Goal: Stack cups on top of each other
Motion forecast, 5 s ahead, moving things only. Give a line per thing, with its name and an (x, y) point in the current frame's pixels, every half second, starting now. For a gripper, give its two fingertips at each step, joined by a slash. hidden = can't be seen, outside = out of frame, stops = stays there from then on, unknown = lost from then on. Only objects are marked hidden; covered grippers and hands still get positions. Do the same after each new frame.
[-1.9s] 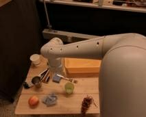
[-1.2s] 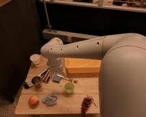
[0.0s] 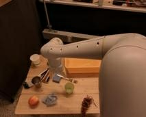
robot's right gripper: (51, 77)/(65, 75) (50, 77)/(65, 75) (40, 83)/(55, 80) (34, 86)/(50, 83) (33, 84)/(49, 80) (33, 80)/(48, 77) (35, 80)/(50, 78) (36, 80)/(50, 78) (36, 80)/(48, 79) (41, 81)/(44, 81) (40, 79)/(41, 78)

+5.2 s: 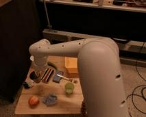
metal cup: (35, 77) (46, 70) (56, 69) (60, 69) (63, 71) (67, 75) (69, 79) (69, 82) (69, 84) (69, 84) (70, 83)
robot's right gripper: (39, 76)/(40, 75) (49, 68)/(50, 68) (65, 67)/(66, 67) (65, 67)/(66, 67) (69, 70)/(70, 70) (73, 73)/(74, 74) (73, 77)/(74, 77) (74, 81)/(75, 81) (73, 84)/(74, 84) (74, 82)/(75, 82) (74, 81)/(75, 81)

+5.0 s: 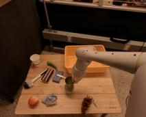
metal cup: (70, 83) (69, 85) (68, 87) (68, 88) (69, 89) (69, 89) (69, 89) (69, 89) (70, 89) (69, 89) (63, 83)
green plastic cup: (69, 88) (69, 88) (69, 88) (69, 89) (69, 89) (69, 89) (69, 89) (69, 89) (70, 90) (69, 91) (62, 84)
robot's right gripper: (74, 81)/(75, 81) (71, 83)/(75, 83) (66, 85)/(80, 85) (64, 86)/(80, 85) (65, 85)/(81, 84) (67, 87)/(82, 86) (70, 87)/(81, 87) (69, 89)/(81, 88) (70, 91)/(79, 91) (72, 91)/(73, 91) (67, 86)/(68, 86)

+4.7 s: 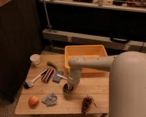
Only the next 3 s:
metal cup: (68, 89) (59, 78) (48, 66) (45, 64) (45, 63) (41, 58) (39, 54)
green plastic cup: (68, 91) (59, 79) (48, 67) (45, 64) (45, 64) (41, 58) (39, 55)
robot's right gripper: (70, 91)/(71, 91) (63, 81)/(64, 81) (50, 68)/(51, 68) (47, 65)/(48, 65) (47, 65)/(48, 65) (44, 59)/(45, 59) (42, 55)/(43, 55)

